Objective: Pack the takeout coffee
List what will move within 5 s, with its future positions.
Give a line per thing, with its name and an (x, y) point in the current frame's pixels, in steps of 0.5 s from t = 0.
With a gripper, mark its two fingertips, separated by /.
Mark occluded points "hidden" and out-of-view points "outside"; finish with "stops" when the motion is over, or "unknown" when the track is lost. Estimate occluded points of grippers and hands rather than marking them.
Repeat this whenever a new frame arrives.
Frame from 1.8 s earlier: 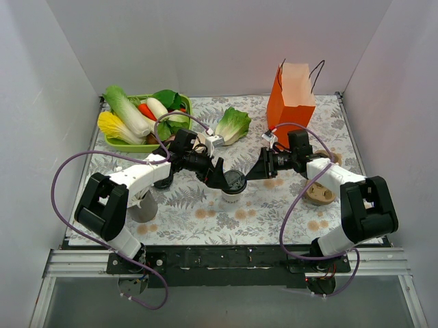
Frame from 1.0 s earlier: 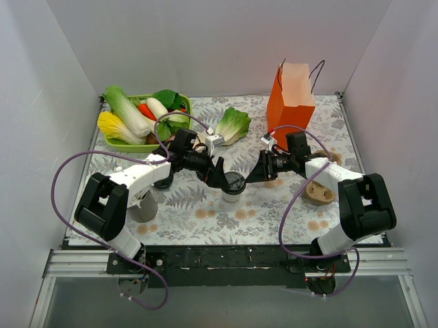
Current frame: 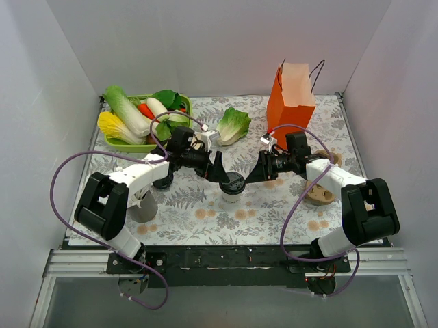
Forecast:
robot's left gripper: (219, 174)/(230, 181) (217, 180)/(228, 186) (220, 172)/(230, 175) (217, 181)/(226, 179) (218, 187)/(225, 184) (221, 188)/(227, 181) (222, 184)/(227, 175) (220, 183)/(226, 176) (219, 182)/(226, 175) (216, 180)/(225, 174) (221, 181)/(229, 175)
robot's right gripper: (245, 180)/(248, 180) (245, 180)/(248, 180) (241, 178)/(246, 180) (235, 179)/(240, 182) (233, 179)/(239, 183) (233, 178)/(239, 183) (233, 177)/(239, 183) (232, 175)/(238, 181) (232, 172)/(237, 178) (230, 175)/(235, 180) (233, 177)/(238, 182)

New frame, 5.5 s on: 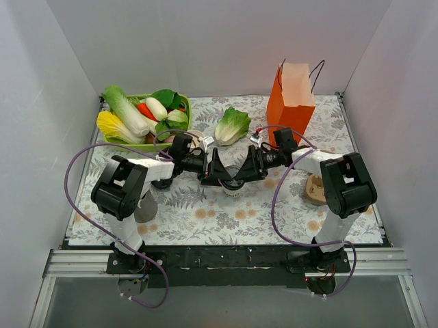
robot's left gripper: (223, 185)/(232, 179) (223, 181)/(233, 176) (224, 182)/(234, 177) (224, 178)/(234, 174) (224, 178)/(234, 174) (225, 177)/(235, 173) (226, 178)/(235, 174) (223, 176)/(232, 172) stops
robot's right gripper: (235, 177)/(241, 180) (235, 174)/(241, 177) (237, 174)/(243, 178) (237, 173)/(245, 175) (237, 168)/(245, 169) (236, 167)/(245, 168) (234, 167)/(243, 168) (234, 165)/(243, 166) (238, 168)/(244, 170) (240, 177)/(245, 179) (241, 180)/(245, 181)

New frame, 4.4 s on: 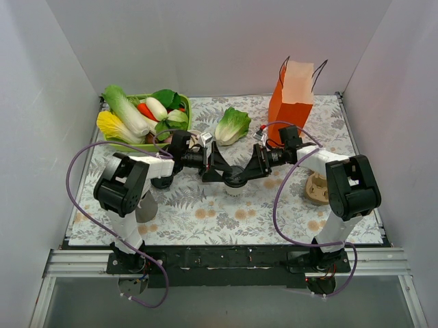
open white paper cup: (194, 143) (193, 144) (193, 145) (191, 147) (186, 152) stops
robot's left gripper: (224, 180)/(232, 170) (224, 181)/(232, 172) (224, 180)/(232, 172) (223, 180)/(232, 170) (222, 166)/(232, 160) (222, 165)/(233, 160) (223, 167)/(233, 162) (221, 171)/(231, 163) (220, 171)/(230, 164) (222, 169)/(230, 165) (222, 168)/(230, 166)
robot's right gripper: (240, 176)/(245, 178) (241, 180)/(245, 182) (241, 181)/(245, 183) (241, 179)/(246, 183) (240, 178)/(246, 181) (240, 178)/(246, 181) (240, 178)/(246, 181) (240, 178)/(246, 181) (241, 178)/(246, 181) (242, 177)/(248, 179) (241, 172)/(249, 169)

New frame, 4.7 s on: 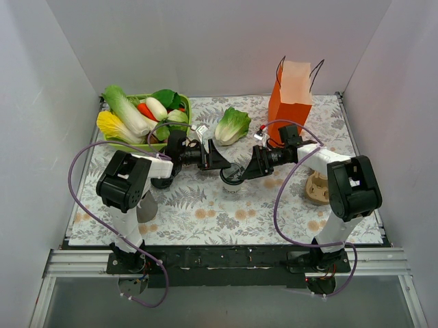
robot's left gripper: (222, 168)/(230, 166) (222, 168)/(230, 166) (222, 170)/(230, 166) (219, 173)/(228, 170) (219, 180)/(228, 175) (221, 183)/(228, 177) (222, 185)/(227, 178) (223, 184)/(227, 176) (224, 184)/(227, 176) (222, 178)/(228, 172) (220, 171)/(228, 167)
robot's right gripper: (242, 177)/(248, 177) (240, 166)/(250, 161) (234, 170)/(243, 163) (238, 168)/(246, 163) (237, 168)/(242, 169) (235, 170)/(241, 175) (236, 173)/(241, 178) (236, 173)/(241, 180) (236, 173)/(241, 180) (236, 171)/(241, 176) (239, 167)/(246, 167)

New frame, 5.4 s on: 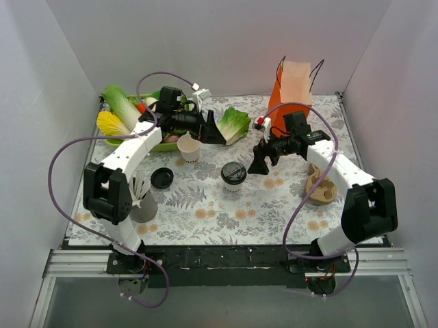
white coffee cup with black lid: (233, 177) (233, 177) (230, 176) (221, 159) (215, 150) (204, 150) (203, 149) (202, 148) (208, 148) (209, 149) (211, 152)
robot's left gripper: (216, 137)/(226, 141) (182, 121)/(200, 125) (166, 131)/(187, 133) (158, 134)/(179, 134) (154, 134)/(174, 133) (161, 136)/(179, 134) (162, 138)/(180, 136) (161, 142)/(179, 140) (165, 136)/(182, 135) (196, 125)/(209, 136) (200, 134)/(207, 140)
robot's right gripper: (248, 171)/(255, 157) (250, 200)/(259, 183) (232, 191)/(240, 180) (220, 169)/(231, 160) (222, 170)/(233, 162) (218, 169)/(230, 159) (204, 153)/(219, 149) (200, 154)/(213, 152) (211, 153)/(221, 151) (215, 161)/(220, 154) (218, 164)/(222, 155)

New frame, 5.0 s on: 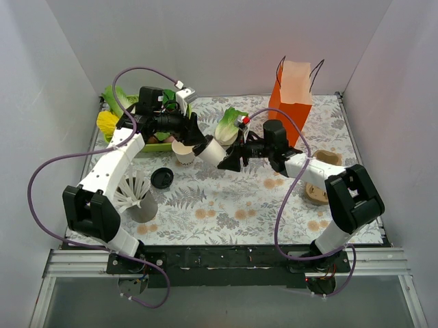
white coffee cup with black lid: (211, 152) (213, 152) (214, 152) (214, 152) (214, 152) (214, 152) (213, 148) (209, 140) (213, 147) stops
robot's left gripper: (201, 134)/(207, 141) (205, 143)/(206, 144) (205, 144)/(206, 145) (197, 137)/(210, 144) (202, 143)/(213, 146) (202, 142)/(212, 144) (202, 139)/(212, 141) (195, 126)/(209, 132) (206, 133)/(219, 145) (205, 133)/(218, 147) (207, 129)/(222, 144)
robot's right gripper: (218, 164)/(222, 155) (219, 166)/(223, 156) (220, 166)/(224, 156) (220, 164)/(223, 153) (219, 165)/(221, 154) (220, 164)/(222, 153) (220, 165)/(223, 151) (233, 169)/(238, 154) (244, 173)/(249, 156) (246, 176)/(252, 159) (253, 176)/(262, 160)

